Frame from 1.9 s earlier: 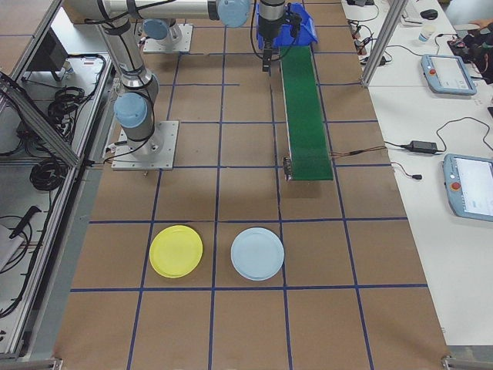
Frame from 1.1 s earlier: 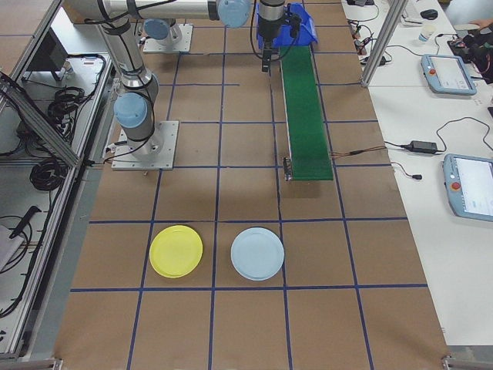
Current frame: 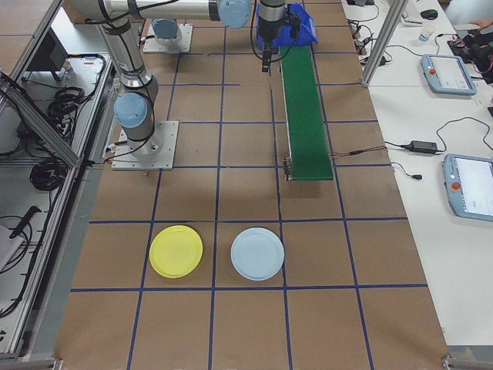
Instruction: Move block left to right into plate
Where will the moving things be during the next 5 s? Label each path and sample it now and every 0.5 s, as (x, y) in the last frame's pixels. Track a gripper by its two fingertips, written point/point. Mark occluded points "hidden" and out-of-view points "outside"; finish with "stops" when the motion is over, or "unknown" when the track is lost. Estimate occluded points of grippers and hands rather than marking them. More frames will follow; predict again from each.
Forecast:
purple block: hidden hidden hidden hidden hidden hidden hidden (295, 42) (295, 45) (296, 52) (297, 58)
robot's left gripper: outside/(282, 2) (277, 9)/(278, 18) (273, 17)/(274, 26) (272, 29)/(273, 32) (278, 19)/(278, 20) outside (293, 20)/(293, 21) (295, 34)/(297, 43) (297, 31)/(299, 40) (302, 5)/(303, 16) outside/(300, 10)

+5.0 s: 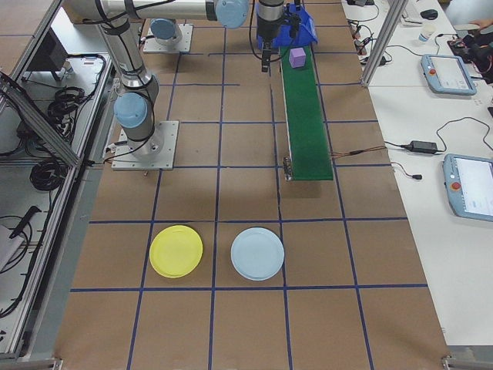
purple block: (297, 58) (298, 62) (298, 66) (299, 70) (300, 75) hidden hidden hidden (303, 95) hidden hidden
yellow block: hidden hidden hidden hidden (301, 7) (299, 15) (296, 30) (295, 40) (295, 50) (296, 56) (296, 60)
robot's left gripper: outside/(300, 10) (299, 11)/(297, 21) (299, 16)/(297, 26) (298, 25)/(297, 29) (303, 10)/(302, 15) (304, 2)/(302, 6) (298, 26)/(296, 31) (297, 29)/(294, 38) (298, 18)/(294, 27) outside outside
robot's right gripper: (266, 56)/(264, 72) (265, 55)/(264, 71) (264, 59)/(263, 75) (266, 67)/(265, 83) (270, 77)/(271, 93) (288, 87)/(289, 104) (302, 113)/(304, 133) (304, 128)/(306, 150) (301, 127)/(303, 148) stops

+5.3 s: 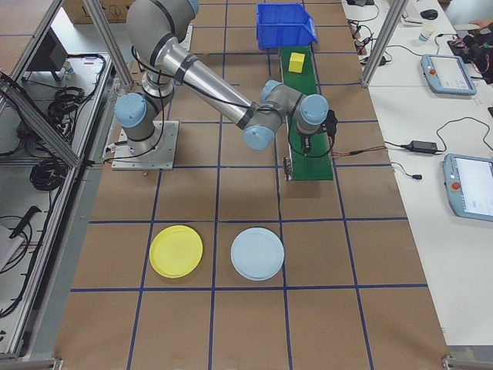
purple block: hidden hidden (305, 121) (305, 126) (306, 132) (308, 137) (307, 147) (306, 159) (289, 190) (258, 237) (252, 248)
yellow block: (297, 62) (297, 67) (297, 71) (299, 75) (300, 80) (300, 85) (301, 90) (302, 96) (302, 102) (303, 108) (304, 113)
robot's right gripper: (301, 125)/(304, 147) (303, 125)/(305, 147) (307, 123)/(309, 145) (308, 116)/(310, 137) (309, 118)/(312, 139) (305, 126)/(307, 143) (302, 139)/(304, 147) (303, 147)/(304, 155) (288, 186)/(289, 194) (253, 233)/(254, 242) (242, 241)/(244, 266)

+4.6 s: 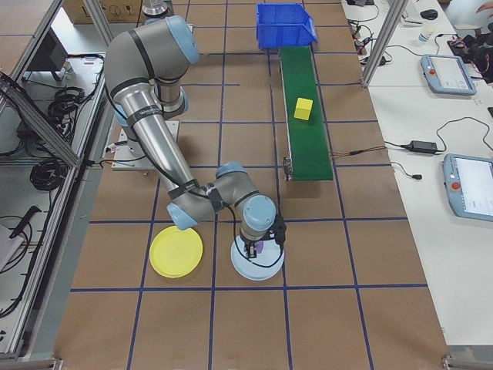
yellow block: (303, 109) (304, 114) (305, 120) (306, 126) (307, 132) (308, 138) (309, 145) (309, 149) (310, 149) (305, 153) (292, 165)
robot's right gripper: (249, 237)/(249, 247) (243, 241)/(245, 266) (248, 239)/(251, 265) (264, 217)/(267, 242) (293, 169)/(295, 192) (306, 135)/(305, 155) (311, 131)/(309, 151) (310, 136)/(308, 156) (310, 141)/(308, 154) (310, 144)/(309, 154) (303, 145)/(303, 154)

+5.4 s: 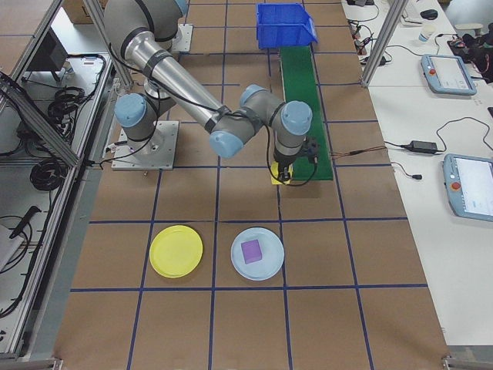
yellow block: (281, 173) (241, 198) (200, 222) (169, 240) stops
robot's right gripper: (278, 169)/(279, 179) (229, 217)/(229, 229) (181, 239)/(180, 252) (172, 235)/(169, 258) (173, 235)/(170, 258) (173, 234)/(170, 258) (192, 226)/(188, 251) (236, 170)/(234, 193) (265, 102)/(265, 120) (265, 58)/(263, 74) (265, 46)/(261, 61)

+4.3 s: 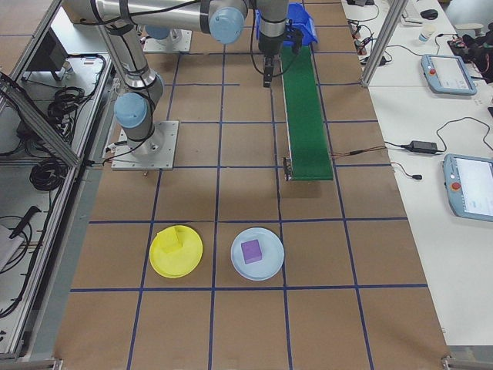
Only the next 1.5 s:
robot's right gripper: (267, 72)/(266, 88) (264, 48)/(261, 64) (265, 45)/(262, 60) (263, 44)/(262, 59)

